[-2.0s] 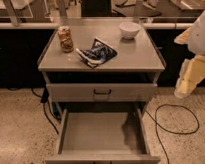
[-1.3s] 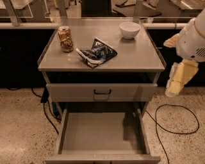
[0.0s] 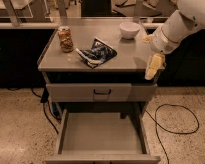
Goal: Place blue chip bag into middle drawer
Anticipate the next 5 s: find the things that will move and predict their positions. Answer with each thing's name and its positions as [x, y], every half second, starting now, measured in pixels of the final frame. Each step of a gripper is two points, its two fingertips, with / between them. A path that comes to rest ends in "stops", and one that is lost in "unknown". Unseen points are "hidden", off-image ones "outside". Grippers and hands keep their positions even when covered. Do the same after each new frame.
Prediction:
blue chip bag: [97, 53] [97, 53] [97, 53] [97, 53] [97, 53] [97, 53] [97, 53] [95, 52] stops
robot gripper with yellow fingers: [143, 39]/[148, 78] [134, 39]/[142, 75] [122, 37]/[131, 70] [110, 34]/[121, 65] [100, 31]/[114, 61] [94, 32]/[108, 61] [90, 33]/[104, 62] [88, 38]/[97, 58] [89, 42]/[92, 52] [90, 44]/[92, 50] [90, 45]/[92, 50]

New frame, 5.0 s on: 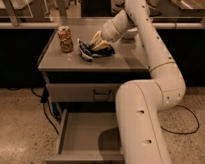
blue chip bag: [95, 50] [88, 46] [86, 41] [87, 35] [88, 29] [95, 27] [102, 27] [105, 31] [105, 34] [108, 53] [110, 72]
robot gripper with yellow fingers: [90, 45]/[92, 50] [83, 39]/[85, 45] [81, 33]/[83, 40] [81, 26]/[83, 33] [81, 19]/[83, 27] [88, 16]/[91, 24] [95, 15]/[98, 24] [99, 17]/[102, 28] [100, 20]/[102, 31] [102, 40]/[105, 50] [105, 61]/[108, 69]

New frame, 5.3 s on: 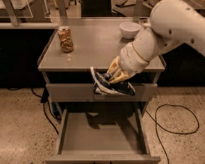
blue chip bag: [112, 85] [113, 95] [113, 103] [112, 113] [110, 129] [107, 137] [105, 142] [105, 145] [106, 145] [108, 145] [109, 144]
robot gripper with yellow fingers: [107, 75]/[110, 82] [109, 87]/[111, 94] [109, 94]/[111, 101] [108, 106]/[110, 112] [106, 123]/[108, 129] [103, 131]/[105, 137] [102, 136]/[104, 142] [102, 138]/[103, 144] [103, 139]/[104, 144] [104, 139]/[106, 145] [106, 138]/[107, 144]

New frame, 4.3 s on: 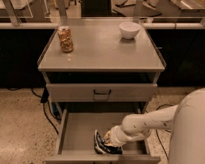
blue chip bag: [107, 145] [109, 144] [110, 144] [111, 144] [111, 145] [112, 146] [113, 146] stops
robot gripper with yellow fingers: [103, 139]/[105, 145] [105, 138]/[107, 144] [107, 138]/[108, 144] [107, 136]/[108, 146] [107, 134]/[109, 149] [107, 132]/[110, 152] [108, 128]/[112, 154] [108, 123]/[113, 155] [108, 114]/[114, 148] [112, 106]/[119, 143] [121, 105]/[130, 145]

